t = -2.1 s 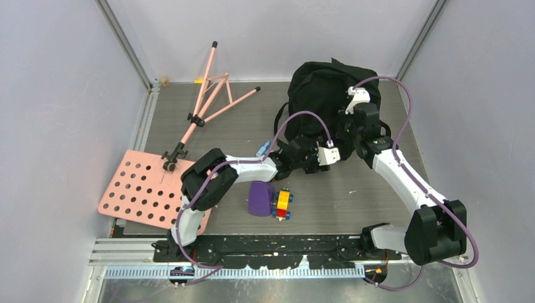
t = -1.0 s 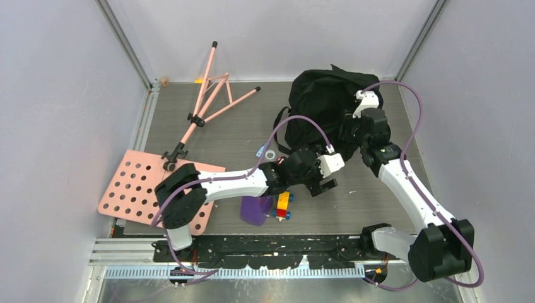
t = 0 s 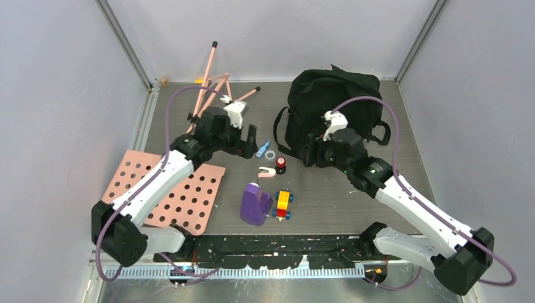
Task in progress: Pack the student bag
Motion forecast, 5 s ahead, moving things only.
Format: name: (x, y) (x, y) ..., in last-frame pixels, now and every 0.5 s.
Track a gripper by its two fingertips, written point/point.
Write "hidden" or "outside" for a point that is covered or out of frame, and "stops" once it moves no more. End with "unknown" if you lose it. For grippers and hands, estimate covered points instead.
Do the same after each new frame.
small red-capped bottle: (281, 166) hidden hidden hidden hidden hidden hidden hidden (319, 149) stops
robot's left gripper: (237, 141)/(258, 149) (206, 147)/(229, 150) (200, 146)/(224, 149) (199, 145)/(223, 149) (199, 146)/(223, 150) (199, 147)/(223, 150) (199, 147)/(223, 151) (203, 147)/(226, 152) (210, 147)/(232, 153) stops
robot's right gripper: (300, 153)/(317, 151) (274, 161)/(290, 158) (272, 159)/(285, 156) (278, 156)/(287, 154) (316, 137)/(326, 138) (320, 138)/(330, 139) (316, 135)/(326, 136) (316, 135)/(332, 136) (273, 161)/(288, 155) (260, 175)/(273, 165) (259, 178)/(267, 168)

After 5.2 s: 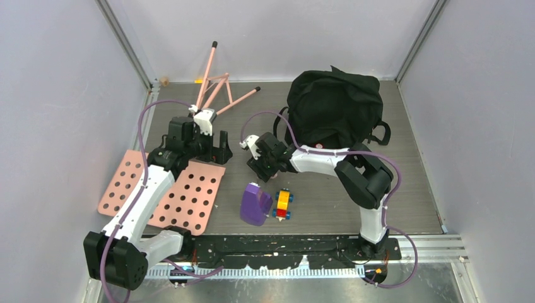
pink mini stapler: (269, 173) hidden (308, 141) (309, 139) (311, 140) (312, 139) hidden hidden hidden hidden hidden
robot's right gripper: (260, 177)/(267, 168) (267, 175)/(273, 168) (299, 149)/(307, 143) (314, 145)/(321, 140) (322, 145)/(332, 137) (320, 143)/(335, 133) (322, 148)/(331, 144) (297, 155)/(311, 148) (262, 153)/(275, 148) (271, 151)/(281, 148) (271, 154)/(278, 152)

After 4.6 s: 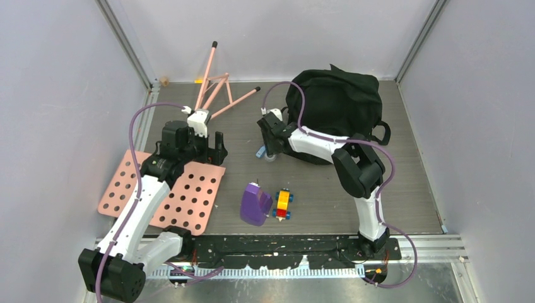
clear tape roll: (270, 156) (269, 156) (271, 154) (284, 149) (325, 140) (331, 136) (329, 146) hidden hidden hidden hidden
robot's left gripper: (203, 146)/(227, 152) (203, 146)/(227, 152) (203, 146)/(226, 151) (202, 145)/(225, 151) (199, 144)/(223, 150) (197, 143)/(221, 148) (197, 143)/(221, 149) (197, 144)/(222, 150) (213, 146)/(235, 153) (243, 139)/(261, 147) (248, 140)/(263, 150)
robot's right gripper: (271, 151)/(281, 149) (271, 154)/(277, 153) (273, 154)/(275, 154) (290, 146)/(292, 145) (335, 141)/(336, 141) (339, 137)/(341, 137) (337, 146)/(338, 147) (333, 148)/(339, 148) (328, 143)/(343, 143) (323, 142)/(337, 142) (321, 144)/(336, 143)

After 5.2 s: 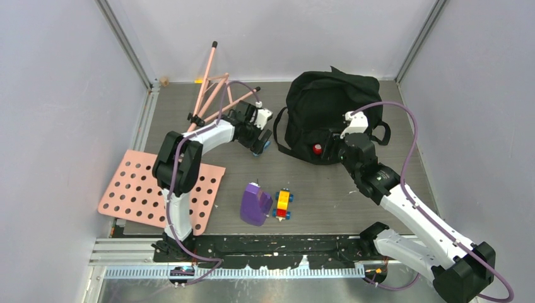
black backpack: (334, 116) (334, 116) (334, 116) (334, 116) (334, 116) (334, 116) (334, 116) (334, 116) (332, 117) (319, 119) (293, 119)
small red-capped bottle: (318, 150) (318, 150) (318, 150) hidden hidden hidden (318, 150) (318, 150) (316, 150) (305, 152) (282, 152)
pink mini stapler: hidden hidden hidden hidden hidden hidden (324, 152) (324, 152) (322, 153) (311, 153) (288, 153)
light blue correction pen: (262, 148) (267, 144) (267, 134) (284, 150) (288, 157) (296, 156) (332, 148) hidden hidden hidden hidden
robot's left gripper: (249, 142)/(263, 151) (259, 151)/(262, 153) (259, 140)/(263, 144) (276, 156)/(279, 161) (281, 161)/(284, 166) (279, 155)/(287, 170) (290, 142)/(308, 152) (293, 135)/(312, 140) (302, 133)/(303, 133) (290, 138)/(291, 138) (259, 139)/(259, 139)
robot's right gripper: (321, 143)/(335, 143) (321, 145)/(334, 145) (319, 148)/(334, 149) (296, 149)/(307, 151) (288, 152)/(295, 154) (294, 152)/(295, 153) (339, 141)/(342, 141) (333, 141)/(336, 141) (330, 141)/(333, 141) (323, 141)/(326, 141) (295, 142)/(298, 142)

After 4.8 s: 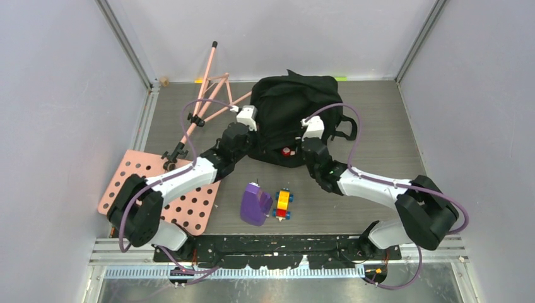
black backpack: (297, 119) (283, 119) (278, 120) (278, 120) (278, 120) (276, 121) (281, 125) (286, 129) (287, 129) (285, 129) (279, 130)
small red-capped bottle: (286, 152) (272, 152) (268, 153) (268, 153) hidden hidden hidden hidden hidden hidden (267, 164)
pink mini stapler: (293, 153) (279, 153) (275, 153) (273, 153) hidden hidden hidden hidden hidden hidden (273, 166)
robot's left gripper: (267, 138)/(268, 138) (250, 140)/(251, 140) (249, 141)/(250, 141) (248, 142)/(249, 142) (248, 142)/(249, 142) (247, 143)/(247, 143) (237, 127)/(253, 132) (278, 144)/(294, 152) (270, 144)/(288, 152) (271, 160)/(286, 168) (266, 143)/(279, 148)
robot's right gripper: (301, 141)/(304, 141) (287, 143)/(290, 143) (288, 144)/(302, 144) (299, 148)/(307, 147) (289, 149)/(292, 149) (291, 145)/(300, 144) (308, 143)/(324, 143) (307, 147)/(322, 147) (311, 144)/(322, 144) (313, 143)/(313, 143) (309, 150)/(310, 150)

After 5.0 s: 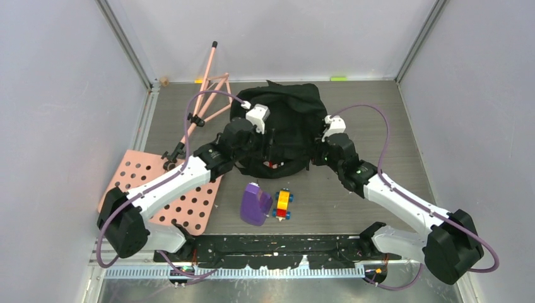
robot's left gripper: (265, 142)/(279, 147) (272, 143)/(283, 149) (290, 169)/(301, 176) (295, 165)/(307, 171) (296, 163)/(301, 165) (296, 161)/(296, 161) (287, 162)/(288, 163) (283, 163)/(284, 163) (285, 171)/(285, 171) stops
robot's right gripper: (309, 150)/(309, 150) (304, 153)/(304, 153) (306, 151)/(306, 151) (306, 151)/(307, 151) (307, 151)/(307, 152) (309, 151)/(309, 151) (308, 151)/(309, 151) (305, 151)/(306, 151) (308, 144)/(320, 147) (302, 156)/(312, 158) (299, 159)/(307, 161)

